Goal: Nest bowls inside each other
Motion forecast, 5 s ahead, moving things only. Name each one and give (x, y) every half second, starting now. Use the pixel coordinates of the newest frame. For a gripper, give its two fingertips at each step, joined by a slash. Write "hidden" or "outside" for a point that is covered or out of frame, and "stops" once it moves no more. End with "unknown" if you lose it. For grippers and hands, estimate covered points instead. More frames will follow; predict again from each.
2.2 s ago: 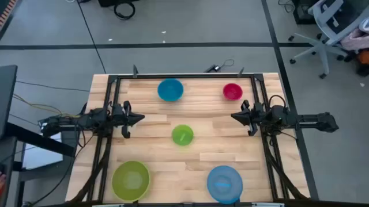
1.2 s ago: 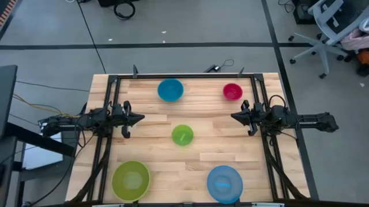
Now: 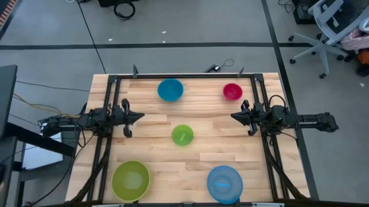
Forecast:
translucent light blue bowl: (225, 184) (225, 184) (225, 184) (225, 184) (225, 184) (225, 184) (225, 184) (219, 165) (205, 132) (198, 117) (172, 138)
robot's left gripper: (144, 114)/(144, 114) (143, 111)/(143, 111) (136, 108)/(136, 108) (125, 102)/(125, 102) (132, 107)/(132, 107) (148, 127)/(148, 127) (156, 136)/(155, 138) (165, 134)/(164, 138) (184, 110)/(186, 115) (187, 100)/(190, 105) (173, 106)/(173, 106)
robot's right gripper: (231, 115)/(231, 115) (231, 115)/(231, 114) (246, 98)/(246, 98) (230, 105)/(230, 105) (223, 130)/(223, 130) (234, 163)/(235, 163) (232, 180)/(237, 172) (228, 161)/(228, 161) (216, 118)/(217, 118) (211, 106)/(211, 106) (191, 118)/(195, 113)

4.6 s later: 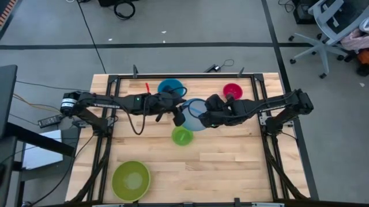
translucent light blue bowl: (196, 114) (166, 143) (136, 172) (130, 181) stops
teal blue bowl: (171, 90) (171, 90) (171, 90) (171, 90) (171, 90) (171, 93) (168, 102) (166, 110) (169, 111) (170, 111) (161, 128)
robot's left gripper: (185, 100)/(187, 104) (166, 110)/(166, 111) (135, 152)/(135, 153) (128, 164)/(128, 168) (126, 150)/(129, 158) (130, 141)/(135, 147) (138, 113)/(145, 117) (147, 102)/(152, 105) (155, 105)/(155, 105) (155, 100)/(162, 104) (160, 105)/(160, 105)
robot's right gripper: (208, 106)/(209, 105) (188, 116)/(192, 110) (198, 104)/(205, 99) (192, 112)/(199, 107) (181, 95)/(188, 93) (180, 93)/(184, 93) (177, 95)/(177, 95) (175, 100)/(175, 99) (176, 103)/(176, 103) (179, 103)/(179, 103) (177, 108)/(178, 106)

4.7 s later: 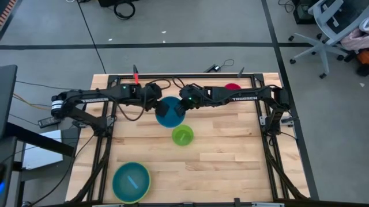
teal blue bowl: (170, 112) (155, 138) (139, 165) (130, 181) stops
small lime green bowl: (182, 135) (182, 135) (182, 135) (183, 135) (187, 136) (186, 133) (178, 126) (163, 129) (139, 158) (130, 176) (129, 182)
robot's left gripper: (158, 102)/(164, 106) (149, 113)/(150, 114) (131, 161)/(131, 162) (138, 168)/(137, 171) (143, 160)/(141, 169) (164, 131)/(166, 138) (172, 116)/(174, 121) (162, 118)/(162, 118) (139, 150)/(139, 150) (133, 164)/(133, 164) (133, 171)/(133, 171)
robot's right gripper: (179, 104)/(179, 103) (178, 115)/(183, 111) (189, 123)/(195, 118) (189, 126)/(195, 122) (193, 134)/(197, 130) (191, 132)/(192, 131) (184, 119)/(184, 118) (187, 108)/(191, 104) (222, 97)/(226, 93) stops

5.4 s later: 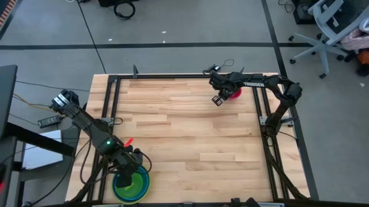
large olive green bowl: (131, 183) (131, 183) (131, 183) (131, 183) (131, 183) (131, 183) (131, 183) (127, 187) (124, 190) (127, 186) (131, 178)
translucent light blue bowl: (131, 182) (131, 182) (131, 182) (131, 182) (131, 182) (131, 182) (131, 182) (126, 187) (123, 190) (126, 186) (130, 178)
teal blue bowl: (131, 182) (131, 182) (131, 182) (131, 182) (131, 182) (131, 182) (131, 182) (126, 187) (123, 190) (126, 186) (130, 178)
small lime green bowl: (129, 184) (130, 183) (131, 182) (132, 182) (132, 182) (132, 182) (132, 182) (127, 187) (123, 190) (125, 186) (130, 178)
small pink bowl: (232, 91) (230, 93) (227, 94) (208, 106) (182, 125) (177, 134) (160, 145) (145, 153) (138, 172) (134, 181) (133, 177)
robot's left gripper: (132, 173)/(132, 173) (131, 177)/(131, 177) (133, 168)/(134, 172) (140, 136)/(143, 142) (170, 118)/(169, 126) (172, 129)/(170, 135) (161, 134)/(160, 134) (132, 166)/(132, 166) (134, 159)/(134, 160) (115, 192)/(115, 192) (124, 179)/(124, 179)
robot's right gripper: (224, 97)/(225, 96) (224, 96)/(225, 96) (224, 97)/(224, 96) (205, 108)/(206, 108) (185, 132)/(185, 131) (184, 139)/(184, 138) (183, 133)/(181, 129) (185, 113)/(186, 109) (185, 113)/(187, 109) (190, 113)/(192, 109) (189, 117)/(192, 113)

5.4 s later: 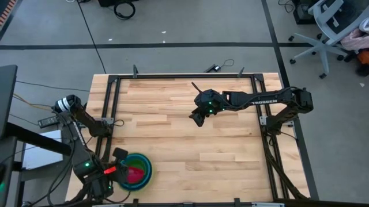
robot's left gripper: (125, 171)/(125, 171) (127, 181)/(123, 191) (136, 144)/(137, 153) (169, 120)/(169, 126) (187, 104)/(187, 106) (182, 115)/(182, 115) (156, 121)/(156, 121) (150, 118)/(150, 118) (143, 115)/(143, 115) stops
robot's right gripper: (189, 117)/(192, 113) (190, 117)/(192, 113) (188, 111)/(190, 107) (199, 100)/(199, 99) (206, 115)/(206, 115) (218, 117)/(218, 117) (222, 118)/(222, 118) (231, 113)/(231, 113) (235, 113)/(235, 113) (237, 116)/(237, 116) (236, 120)/(236, 120)

